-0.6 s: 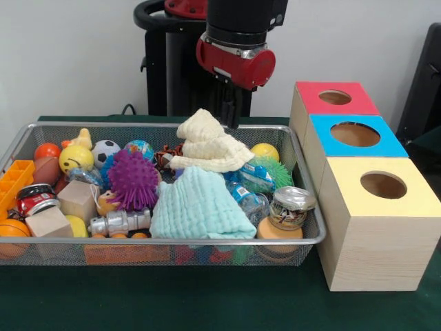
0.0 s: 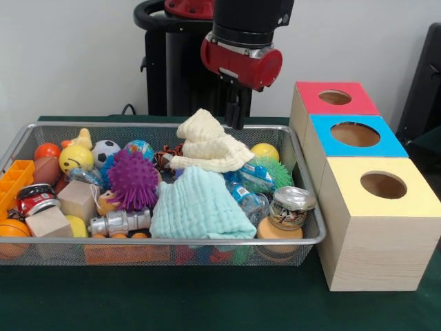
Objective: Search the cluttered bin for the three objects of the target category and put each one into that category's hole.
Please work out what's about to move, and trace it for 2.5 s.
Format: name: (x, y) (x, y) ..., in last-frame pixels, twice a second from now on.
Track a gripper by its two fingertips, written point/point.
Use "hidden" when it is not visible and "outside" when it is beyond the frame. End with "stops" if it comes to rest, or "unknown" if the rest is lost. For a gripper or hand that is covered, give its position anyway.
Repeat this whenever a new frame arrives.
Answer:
gripper: (230, 124)/(230, 124) (229, 125)/(229, 125) (239, 127)/(239, 127) (256, 131)/(256, 131) (264, 129)/(264, 129) (317, 86)/(317, 86)

